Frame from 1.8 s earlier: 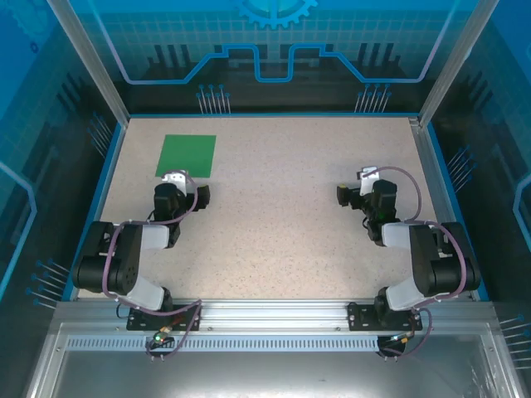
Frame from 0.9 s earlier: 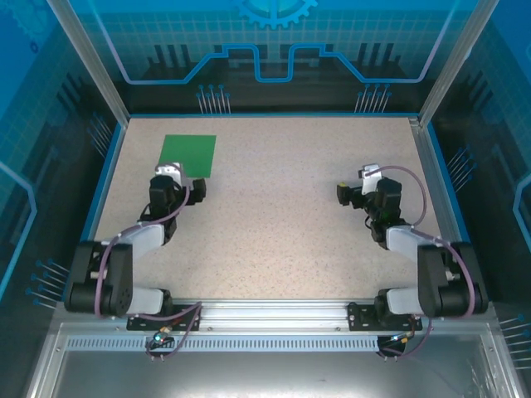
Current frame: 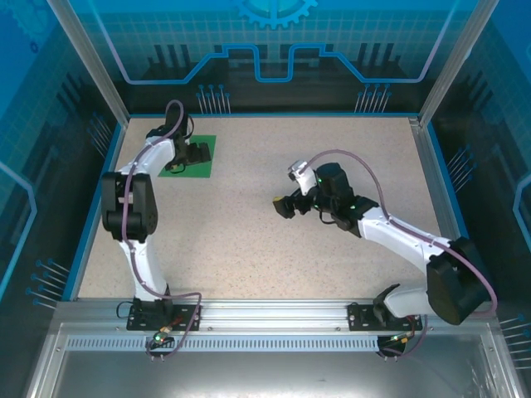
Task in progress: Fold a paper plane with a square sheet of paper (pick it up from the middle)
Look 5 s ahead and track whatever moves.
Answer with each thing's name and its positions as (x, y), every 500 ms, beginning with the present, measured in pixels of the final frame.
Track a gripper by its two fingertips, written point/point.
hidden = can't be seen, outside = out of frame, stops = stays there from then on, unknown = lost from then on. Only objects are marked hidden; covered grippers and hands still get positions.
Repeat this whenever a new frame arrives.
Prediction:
green paper sheet: (186, 156) (186, 156) (189, 158) (203, 168) (215, 180) (215, 180) (215, 180) (216, 184) (236, 206) (254, 225) (258, 229)
robot's left gripper: (177, 164)/(203, 159) (176, 171)/(201, 167) (175, 175)/(200, 171) (190, 188)/(216, 185) (208, 207)/(235, 204) (217, 199)/(244, 198) (204, 184)/(229, 180) (206, 190)/(232, 186) (225, 212)/(252, 209) (248, 233)/(276, 229) (233, 213)/(262, 208)
robot's right gripper: (276, 199)/(297, 181) (261, 196)/(282, 178) (260, 196)/(282, 180) (263, 194)/(286, 179) (272, 192)/(295, 177) (285, 201)/(308, 187) (288, 205)/(312, 192) (285, 203)/(309, 191) (284, 203)/(307, 191) (296, 216)/(320, 206) (292, 228)/(316, 221)

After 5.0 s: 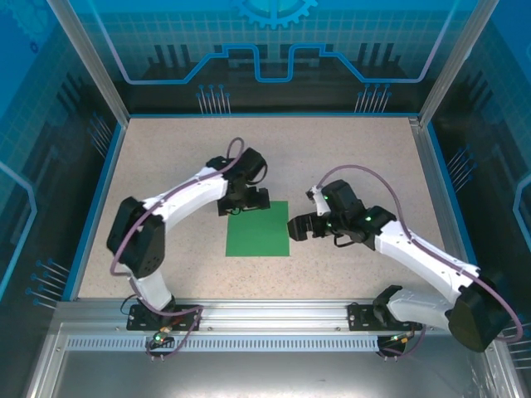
green paper sheet: (258, 229) (258, 229) (258, 229) (258, 229) (258, 228) (258, 227) (258, 226) (252, 219) (254, 223) (261, 233) (263, 237)
robot's left gripper: (232, 212)/(261, 208) (206, 229)/(233, 222) (200, 237)/(224, 225) (197, 240)/(222, 227) (198, 239)/(222, 226) (199, 239)/(223, 226) (199, 238)/(223, 226) (198, 238)/(222, 226) (199, 225)/(221, 212) (226, 233)/(248, 220) (238, 235)/(254, 228)
robot's right gripper: (291, 228)/(316, 221) (266, 229)/(295, 224) (247, 225)/(276, 222) (245, 229)/(274, 227) (246, 228)/(273, 227) (248, 227)/(271, 227) (253, 224)/(266, 224) (253, 216)/(258, 215) (247, 211)/(250, 212) (262, 232)/(265, 233) (265, 234)/(269, 235)

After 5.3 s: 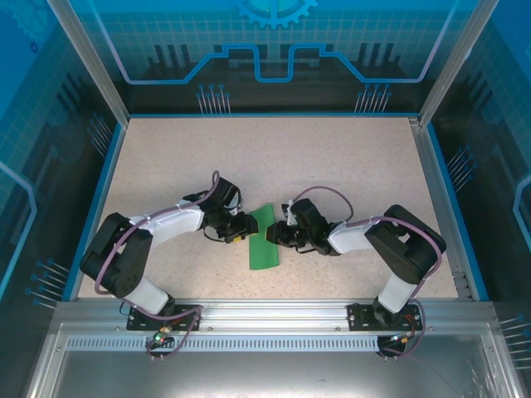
green paper sheet: (263, 238) (265, 237) (268, 235) (271, 235) stops
robot's left gripper: (244, 238)/(256, 233) (252, 243)/(258, 241) (255, 241)/(261, 239) (258, 240)/(264, 239) (257, 241)/(264, 239) (258, 234)/(265, 233) stops
robot's right gripper: (266, 235)/(269, 236) (267, 235)/(271, 236) (271, 232)/(280, 234) (278, 231)/(286, 232) (281, 234)/(288, 234) stops

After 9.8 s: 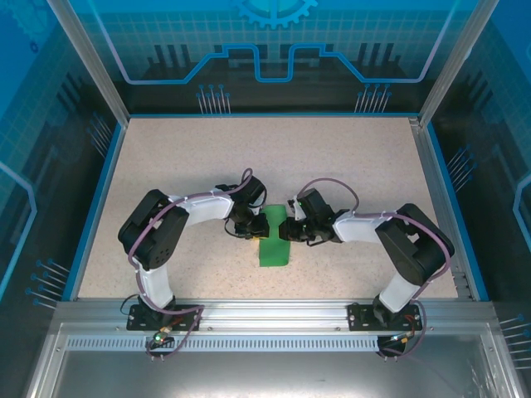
robot's right gripper: (279, 234)/(282, 234) (279, 230)/(281, 230) (289, 222)/(291, 223) (280, 223)/(282, 223) (277, 220)/(278, 221) (283, 214)/(284, 215) (289, 206)/(291, 207) (277, 212)/(278, 212) (281, 205)/(282, 205) (282, 204)/(284, 205) (278, 228)/(279, 229)

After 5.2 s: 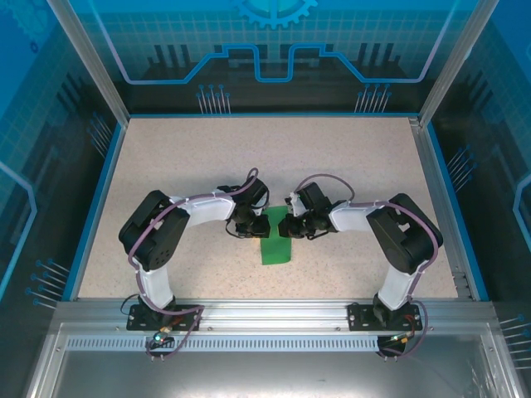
robot's left gripper: (259, 239)/(263, 239) (259, 239)/(263, 239) (259, 239)/(263, 239) (259, 239)/(263, 239) (259, 239)/(263, 239) (259, 239)/(263, 239) (259, 239)/(263, 239) (260, 237)/(265, 237) (254, 235)/(262, 236) (243, 231)/(259, 232) (249, 235)/(264, 235)
robot's right gripper: (279, 233)/(280, 233) (281, 240)/(283, 240) (285, 251)/(286, 251) (278, 247)/(280, 247) (283, 255)/(284, 255) (291, 268)/(292, 267) (276, 251)/(277, 251) (283, 263)/(285, 263) (287, 254)/(291, 254) (286, 242)/(294, 243) (280, 236)/(290, 239)

